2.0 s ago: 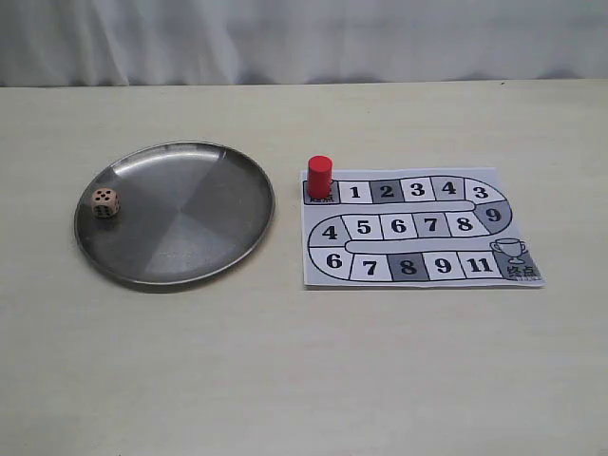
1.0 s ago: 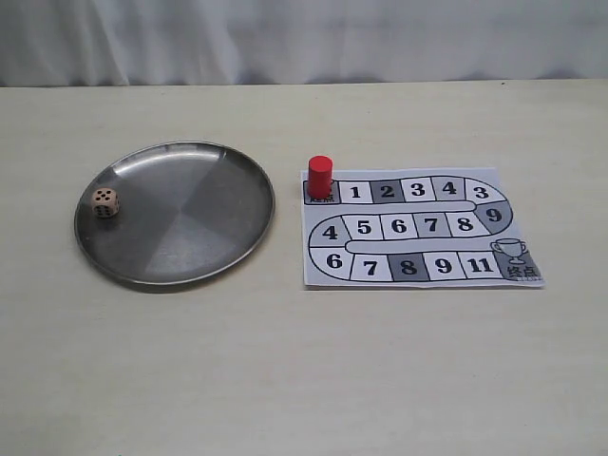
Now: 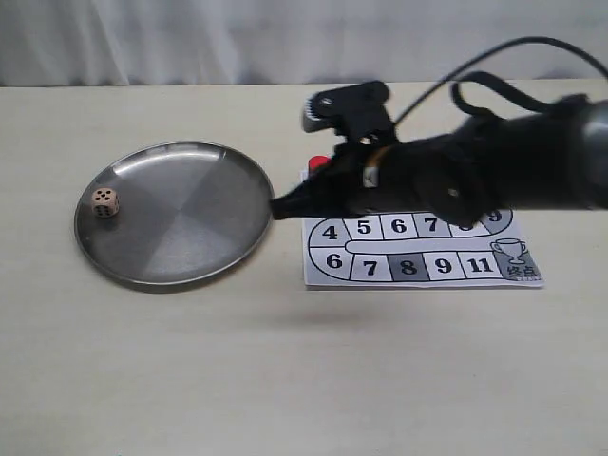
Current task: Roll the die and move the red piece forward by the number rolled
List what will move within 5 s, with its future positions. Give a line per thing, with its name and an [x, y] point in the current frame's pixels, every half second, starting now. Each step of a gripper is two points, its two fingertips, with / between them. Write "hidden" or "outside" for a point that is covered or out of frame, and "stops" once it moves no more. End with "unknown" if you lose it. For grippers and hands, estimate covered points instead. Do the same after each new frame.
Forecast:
wooden die: [105, 202] [105, 202] hidden hidden hidden [250, 48] hidden hidden [385, 274] stops
robot's right gripper: [306, 194]/[311, 192] [113, 182]/[167, 159] [82, 205]/[133, 181] [82, 206]/[125, 186] [125, 183]/[155, 167] [277, 53]/[310, 35] [411, 179]/[443, 169] [380, 196]/[420, 183] [372, 197]/[427, 179] [431, 140]/[435, 139] [423, 277]/[426, 275]

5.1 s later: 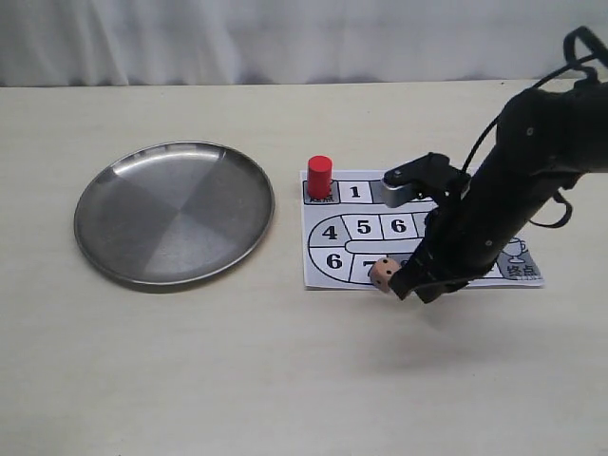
red cylindrical game piece: [319, 177] [319, 177] [319, 177] [319, 177] [319, 177] [317, 177] [332, 176] [359, 176] [375, 167] [394, 152] [389, 176]
robot's right gripper: [423, 293]/[426, 292] [420, 313]/[423, 311] [402, 254]/[405, 252] [344, 173]/[390, 157] [294, 171]/[340, 148] [299, 174]/[321, 162] [304, 132]/[327, 118] [348, 175]/[371, 163] [353, 156]/[377, 144] [378, 148]/[404, 139] [374, 177]/[398, 169]

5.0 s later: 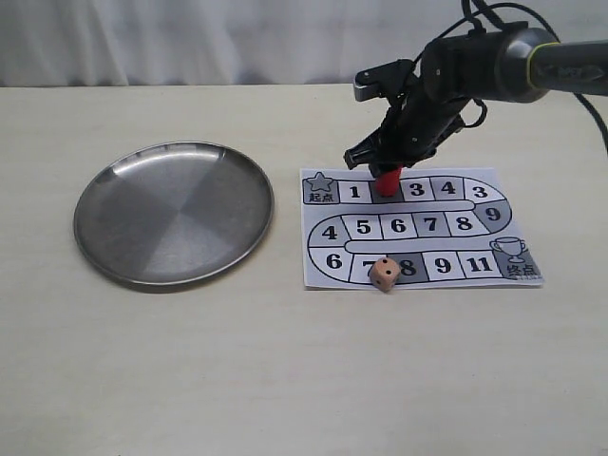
robot's right gripper: [374, 177]/[398, 169] [376, 180]/[400, 172] [369, 190]/[409, 176] outside [490, 31]/[495, 30] [575, 188]/[580, 187] outside outside outside outside outside

